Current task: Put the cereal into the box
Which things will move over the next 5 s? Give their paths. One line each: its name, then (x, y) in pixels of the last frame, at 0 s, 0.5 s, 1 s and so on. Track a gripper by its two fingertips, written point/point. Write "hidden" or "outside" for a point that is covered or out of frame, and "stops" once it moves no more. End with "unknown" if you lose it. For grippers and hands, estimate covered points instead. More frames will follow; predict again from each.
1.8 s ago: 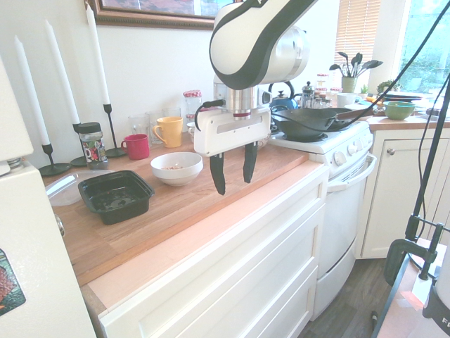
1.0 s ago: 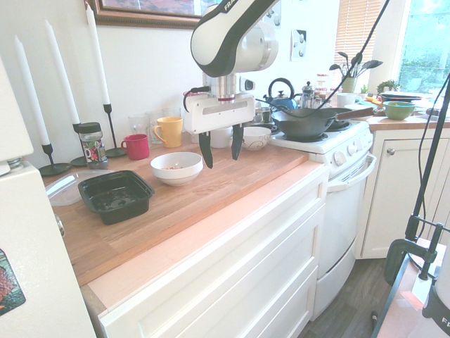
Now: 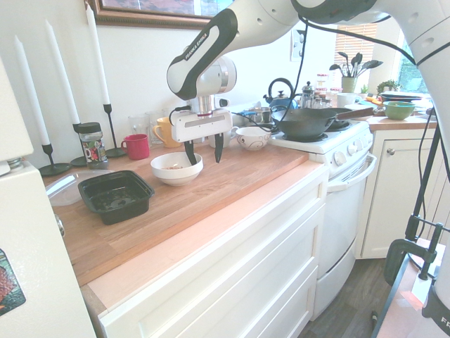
white bowl: (177, 169) (179, 169) (180, 168) (178, 169) (175, 169) (172, 168) (169, 166) (168, 160) (166, 147) (150, 134) (134, 140)
ring-shaped cereal: (175, 170) (177, 169) (178, 169) (176, 169) (174, 170) (171, 170) (168, 169) (168, 164) (166, 152) (150, 139) (134, 146)
robot gripper: (195, 168)/(217, 163) (192, 170)/(214, 167) (189, 173)/(210, 171) (188, 174)/(202, 173) (187, 174)/(198, 175) (186, 170)/(194, 171) (185, 164)/(192, 163) (186, 156)/(191, 154) (183, 143)/(188, 140) (167, 128)/(172, 125) (151, 130)/(156, 127)

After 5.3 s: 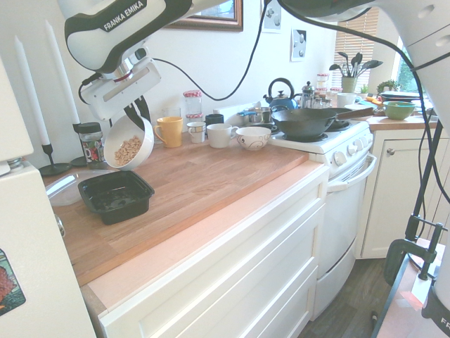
white bowl: (129, 143) (131, 153) (123, 155) (119, 156) (115, 155) (113, 154) (111, 153) (111, 153) (112, 152) (113, 153) (115, 156)
ring-shaped cereal: (129, 151) (131, 162) (124, 166) (119, 172) (114, 179) (113, 184) (113, 189) (113, 193) (114, 195) stops
robot gripper: (144, 130)/(150, 128) (143, 137)/(149, 134) (133, 138)/(140, 135) (128, 139)/(135, 136) (124, 138)/(131, 135) stops

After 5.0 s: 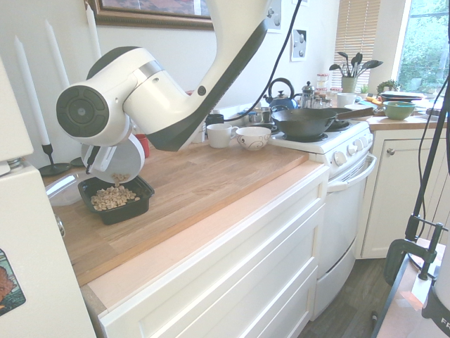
white bowl: (115, 156) (112, 156) (111, 155) (112, 155) (112, 154) (109, 152) (104, 150) (114, 145) (132, 140) (151, 134) (166, 150)
robot gripper: (122, 137)/(129, 134) (120, 138)/(126, 135) (119, 137)/(125, 134) (118, 137)/(125, 134) (119, 136)/(125, 133) (116, 135)/(122, 132) (113, 133)/(119, 130) (125, 133)/(131, 130) (147, 135)/(153, 131) (170, 136)/(175, 132) (183, 151)/(189, 146)

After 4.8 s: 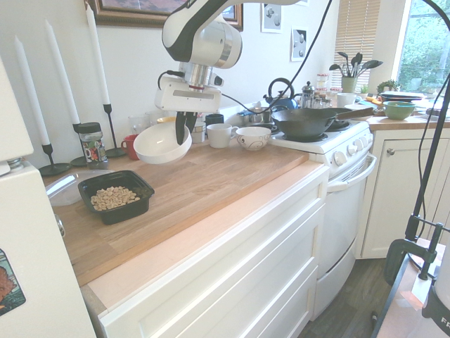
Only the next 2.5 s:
white bowl: (162, 143) (172, 160) (174, 167) (178, 170) stops
robot gripper: (180, 144)/(186, 140) (188, 161)/(195, 156) (190, 168)/(196, 163) (191, 171)/(201, 168) (184, 167)/(200, 162) (178, 162)/(200, 156)

